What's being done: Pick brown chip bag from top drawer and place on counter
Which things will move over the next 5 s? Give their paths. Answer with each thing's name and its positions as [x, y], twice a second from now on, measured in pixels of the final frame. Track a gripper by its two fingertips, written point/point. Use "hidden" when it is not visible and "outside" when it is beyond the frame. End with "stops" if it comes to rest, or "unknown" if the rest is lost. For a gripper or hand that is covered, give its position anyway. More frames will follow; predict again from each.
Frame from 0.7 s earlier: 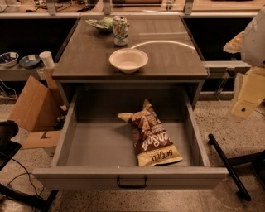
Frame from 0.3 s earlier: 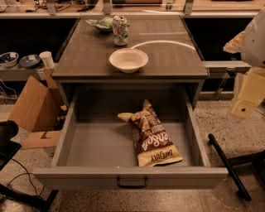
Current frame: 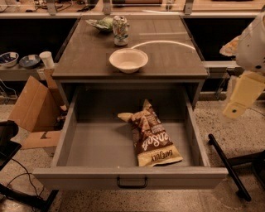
brown chip bag: [151, 137] [151, 137] [151, 137] [151, 137] [151, 137] [151, 137] [151, 135] [154, 131] [167, 119] [184, 102] [202, 75]
robot gripper: [225, 120]/[221, 52] [184, 115]/[194, 63] [152, 113]/[169, 76] [145, 126]/[161, 93] [138, 138]/[153, 109] [138, 141]/[149, 114] [140, 136]/[146, 121] [146, 129]/[148, 125] [161, 118]/[163, 113] [178, 99]/[180, 94] [196, 70]/[197, 66]

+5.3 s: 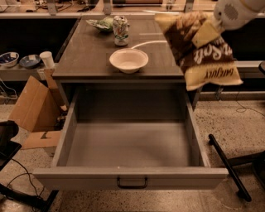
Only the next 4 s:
brown chip bag: [200, 49] [203, 36] [196, 28] [187, 22] [182, 19] [176, 16] [174, 15] [170, 21] [159, 38]
robot gripper: [194, 45]/[195, 41] [197, 34]/[199, 29] [191, 25]/[192, 21] [182, 18]/[183, 14] [176, 14]/[178, 11] [170, 10]/[172, 7] [169, 9]/[170, 6] [165, 11]/[170, 4] [157, 15]/[172, 0]

